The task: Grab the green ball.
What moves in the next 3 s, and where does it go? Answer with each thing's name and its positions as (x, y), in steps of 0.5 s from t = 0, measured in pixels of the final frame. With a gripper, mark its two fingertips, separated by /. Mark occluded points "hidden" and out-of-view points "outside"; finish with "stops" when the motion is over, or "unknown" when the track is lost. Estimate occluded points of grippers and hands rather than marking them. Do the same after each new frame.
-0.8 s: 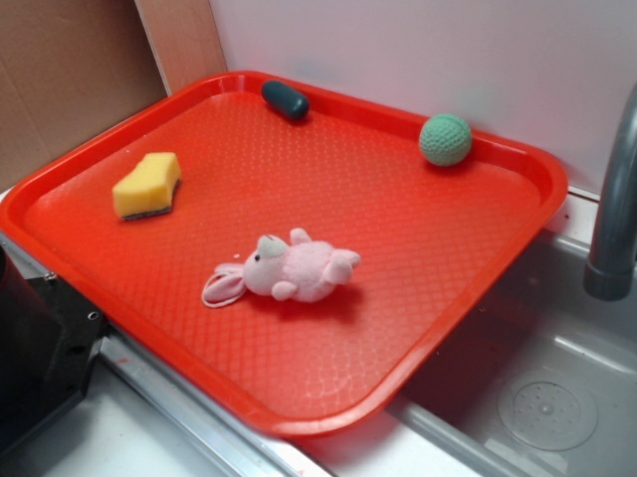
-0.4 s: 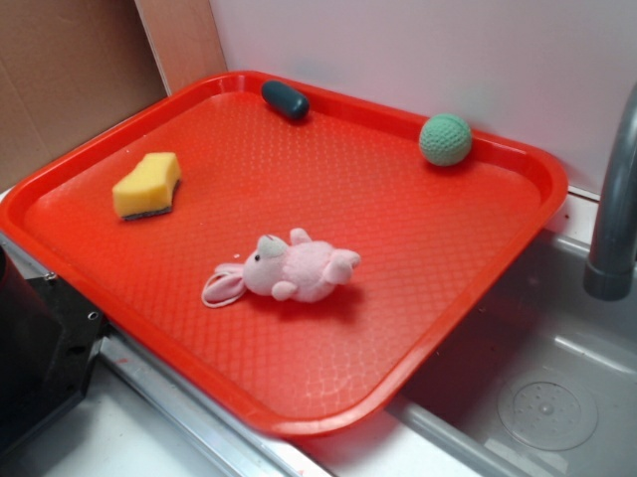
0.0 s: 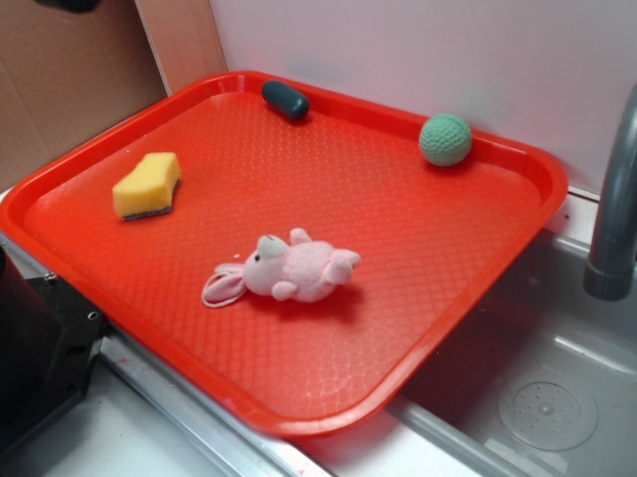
green crocheted ball: (445, 139) (445, 139) (445, 139) (445, 139) (444, 140) (428, 132) (385, 106)
robot's right gripper: outside/(91, 5) (176, 30)/(246, 37) (315, 98)/(386, 108) (405, 137)/(471, 153) (427, 149)/(485, 166) (421, 158)/(460, 170) (312, 89)/(346, 100)

